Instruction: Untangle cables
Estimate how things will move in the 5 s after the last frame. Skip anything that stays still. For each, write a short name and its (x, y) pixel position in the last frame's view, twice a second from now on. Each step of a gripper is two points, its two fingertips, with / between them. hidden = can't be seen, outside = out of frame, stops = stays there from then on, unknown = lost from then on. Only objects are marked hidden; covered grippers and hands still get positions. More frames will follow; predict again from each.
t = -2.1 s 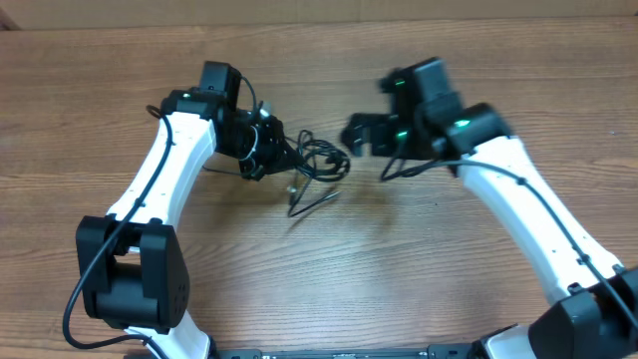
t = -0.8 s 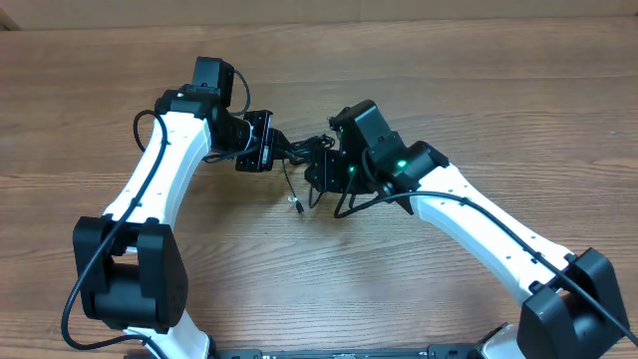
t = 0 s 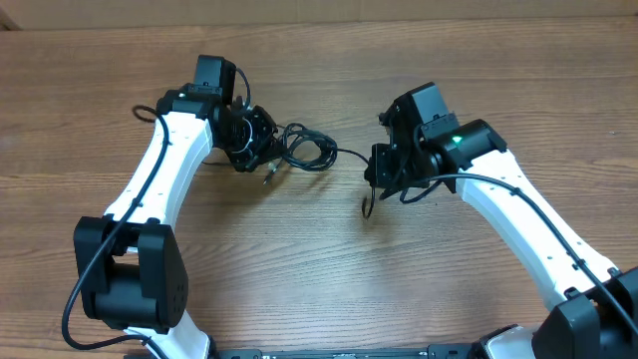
thick black cable: (315, 155) (343, 138) (359, 152) (343, 163) (347, 161) (338, 157) stops
thin black USB cable: (307, 150) (342, 135) (359, 155) (344, 163) (348, 165) (340, 158) stops
thin black cable: (310, 148) (343, 133) (360, 152) (345, 160) (349, 162) (341, 156) stops
robot's left gripper: (284, 150)/(284, 150) (327, 133)/(327, 133) (353, 149)/(353, 149) (328, 155)/(328, 155) (333, 156)/(333, 156) (322, 151)/(322, 151) (319, 152)/(319, 153) (311, 150)/(320, 158) (303, 145)/(324, 162) (298, 114)/(320, 133) (302, 109)/(332, 131)
robot's right gripper: (370, 177)/(370, 177) (366, 167)/(366, 167) (367, 163)/(367, 163) (366, 178)/(398, 178) (373, 164)/(405, 161) (362, 166)/(379, 160) (360, 168)/(360, 168) stops

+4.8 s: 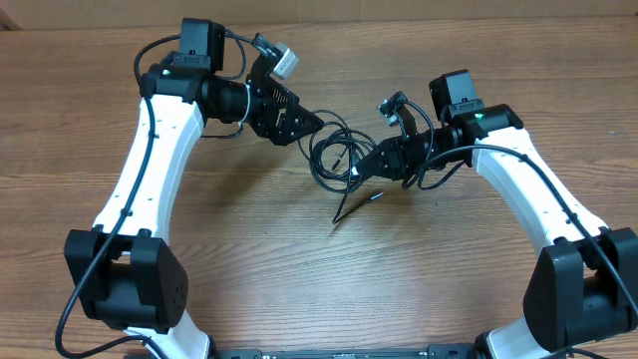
thick black cable: (338, 162) (338, 162) (336, 160) (319, 153) (316, 158) (316, 163) (313, 165) (310, 170) (306, 175) stops
robot's left gripper: (299, 103)/(322, 124) (301, 108)/(341, 133) (286, 118)/(326, 140) (217, 150)/(259, 148) (206, 153)/(248, 137) (213, 125)/(252, 97) (276, 137)/(315, 124) (290, 156)/(311, 150) (239, 190)/(260, 191) (194, 195)/(216, 191) (289, 140)/(316, 131)

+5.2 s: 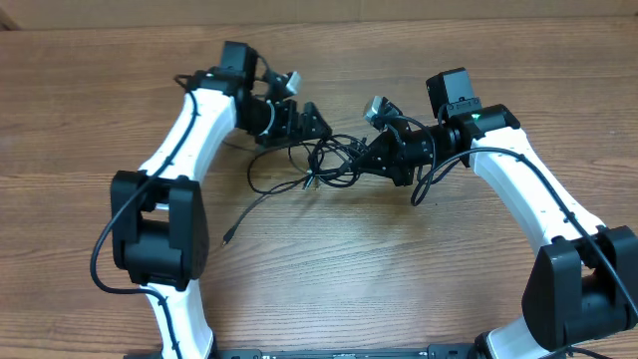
thick black cable: (299, 176) (303, 176) (332, 171) (375, 136) (376, 145) (365, 154) (364, 154) (378, 153) (371, 155) (363, 158) (374, 160)
thin black USB cable: (333, 162) (335, 161) (355, 146) (381, 108) (381, 118) (375, 122) (370, 124) (380, 126) (380, 148) (380, 170) (395, 185)
thin black cable: (335, 160) (337, 158) (356, 142) (381, 104) (382, 114) (376, 118) (371, 121) (380, 122) (378, 139) (377, 156) (390, 173)
robot's left gripper: (302, 138)/(331, 130) (322, 143)/(346, 124) (328, 153)/(354, 131) (335, 151)/(364, 149) (339, 114)/(366, 133) (340, 98)/(381, 107) (284, 98)/(323, 84) (322, 104)/(347, 120) (340, 96)/(370, 121) (307, 88)/(348, 102) (305, 91)/(347, 103)
robot's right gripper: (354, 165)/(354, 165) (352, 162)/(352, 162) (363, 130)/(363, 130) (386, 88)/(386, 88) (387, 96)/(387, 96) (376, 101)/(376, 101) (376, 102)/(375, 101) (377, 101)/(376, 99) (375, 100)/(375, 100) (382, 122)/(382, 122) (415, 173)/(431, 174)

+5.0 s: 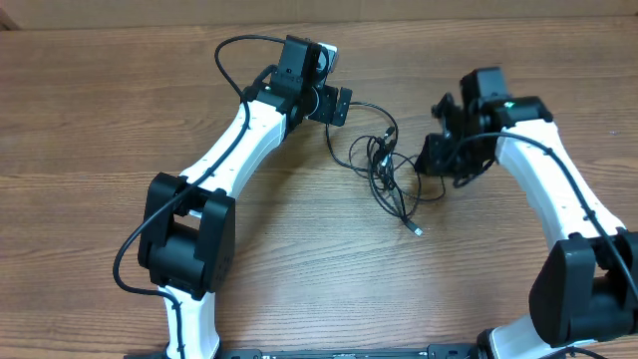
thick black cable: (374, 160) (369, 165) (369, 165) (361, 166) (328, 141) (291, 138) (294, 160) (306, 169) (299, 158) (296, 142) (292, 125)
thin black USB cable: (395, 185) (386, 186) (386, 186) (382, 189) (372, 178) (403, 166) (421, 175) (411, 187) (405, 187) (376, 184) (348, 182)
thin black cable: (390, 173) (387, 173) (387, 173) (381, 177) (367, 168) (398, 157) (417, 166) (405, 178) (401, 180) (370, 177) (340, 174)
robot's left gripper: (305, 91)/(347, 103) (308, 108)/(349, 118) (310, 111)/(346, 114) (307, 124)/(329, 128) (288, 114)/(289, 114) (170, 110)/(170, 110) (208, 116)/(208, 116) (257, 136)/(257, 135) (237, 111)/(237, 111) (190, 105)/(190, 105) (204, 142)/(240, 106)
robot's right gripper: (415, 173)/(431, 174) (433, 114)/(480, 124) (394, 123)/(429, 127) (377, 178)/(409, 175) (400, 208)/(400, 208) (478, 161)/(478, 161) (460, 143)/(499, 164) (423, 136)/(441, 153) (316, 172)/(347, 150) (320, 189)/(320, 189) (318, 120)/(318, 120)

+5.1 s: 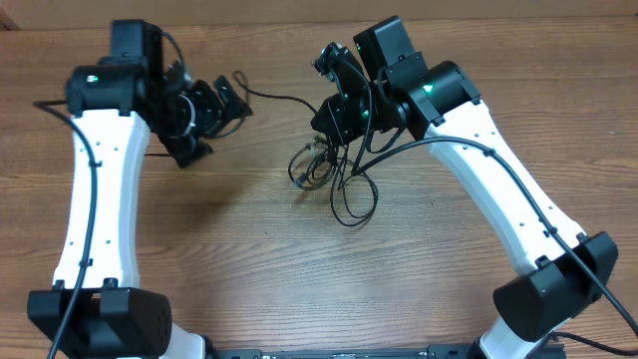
thick black cable: (291, 122) (298, 142) (305, 163) (292, 155) (282, 148) (280, 148) (278, 147) (275, 144) (272, 142) (261, 148) (233, 179)
thin black USB cable: (342, 182) (345, 189) (349, 196) (342, 196) (337, 196) (335, 196) (334, 196) (351, 192) (373, 187) (387, 189) (371, 209)
thin black cable: (334, 174) (336, 182) (339, 191) (333, 190) (329, 188) (328, 188) (327, 188) (353, 183) (385, 178) (400, 176) (359, 185)
robot's left gripper: (215, 150)/(252, 113) (272, 147)/(294, 104) (304, 139)/(305, 138) (276, 141)/(276, 140) (272, 140)/(272, 140) (275, 140)/(275, 140) (270, 138)/(271, 138) (268, 135)/(268, 135) (237, 126)/(237, 126) (203, 138)/(203, 137) (161, 162)/(162, 162)
robot's right gripper: (319, 127)/(319, 127) (310, 151)/(310, 151) (307, 158)/(309, 157) (331, 146)/(374, 138) (318, 184)/(347, 187) (337, 182)/(337, 182) (324, 164)/(349, 168) (335, 185)/(335, 185) (422, 181)/(422, 181) (520, 186)/(520, 186) (507, 173)/(521, 193)

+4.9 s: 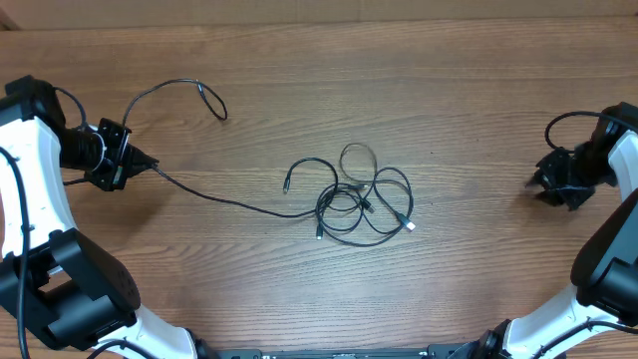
thick black cable: (230, 179) (246, 179) (244, 179) (232, 147) (176, 147) (187, 164) (210, 181) (211, 180) (208, 176) (204, 172) (199, 170)
thin black USB cable: (371, 209) (371, 209) (368, 212) (382, 200) (388, 206) (391, 207) (393, 207) (397, 204) (405, 199) (413, 196) (422, 194)
thin black cable: (359, 185) (359, 185) (359, 189) (377, 182) (400, 182) (408, 182) (411, 182) (415, 183) (422, 185) (431, 185) (442, 184)
robot's left gripper: (159, 163)/(159, 163) (186, 154)/(186, 154) (181, 158)/(181, 158) (158, 124)/(158, 123) (62, 76)/(62, 76) (95, 94)/(95, 93) (148, 138)/(148, 137) (143, 139)/(144, 139) (143, 140)/(143, 140) (51, 181)/(51, 181) (28, 179)/(28, 178)
robot's right gripper: (524, 185)/(532, 196) (389, 178)/(426, 189) (340, 210)/(353, 204) (413, 192)/(413, 192) (515, 196)/(516, 197) (484, 159)/(512, 179) (386, 182)/(421, 189) (313, 213)/(345, 203) (358, 219)/(358, 219) (499, 172)/(499, 172) (511, 167)/(543, 188)

